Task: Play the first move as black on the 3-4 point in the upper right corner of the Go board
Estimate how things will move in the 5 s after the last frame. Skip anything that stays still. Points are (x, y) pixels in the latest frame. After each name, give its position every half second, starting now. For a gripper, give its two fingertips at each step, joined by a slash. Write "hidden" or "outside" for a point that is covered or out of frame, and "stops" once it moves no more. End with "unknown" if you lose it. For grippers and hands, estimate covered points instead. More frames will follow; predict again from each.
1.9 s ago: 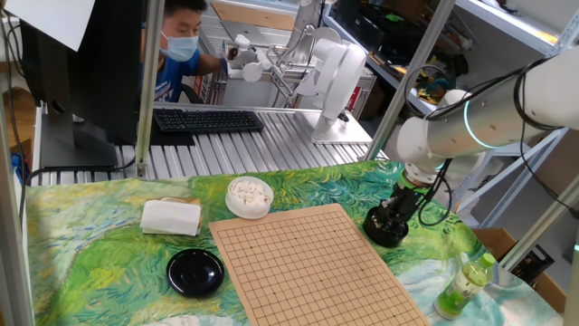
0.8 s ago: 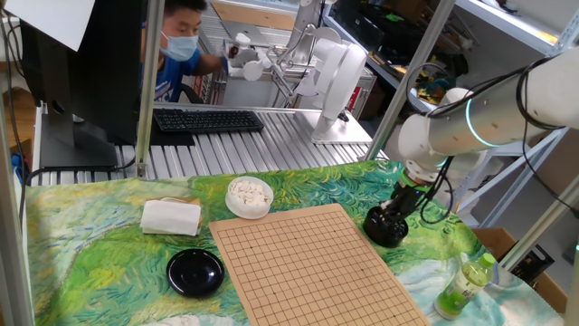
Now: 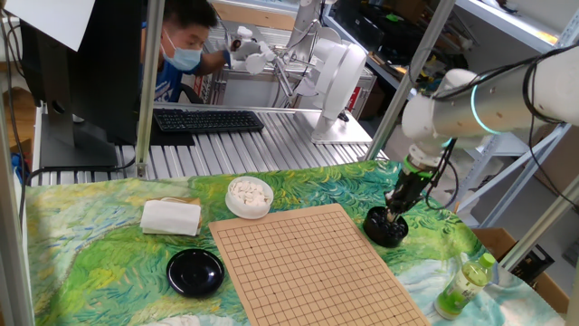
black Go stone: (388, 223) (393, 219) (393, 216) (387, 213) (375, 210) (362, 209) (355, 210) stops
robot gripper: (386, 221)/(391, 223) (391, 217)/(395, 219) (391, 215)/(395, 216) (385, 211)/(390, 213) (372, 208)/(377, 210) (360, 208)/(364, 210) (353, 209)/(357, 211) stops

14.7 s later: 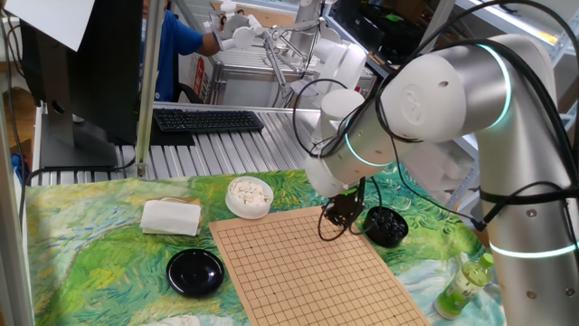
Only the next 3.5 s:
robot gripper: (341, 227)/(346, 229) (339, 227)/(346, 230) (337, 227)/(346, 230) (337, 223)/(346, 225) (344, 218)/(352, 221) (357, 214)/(365, 216) (364, 214)/(371, 217) (371, 215)/(378, 217)

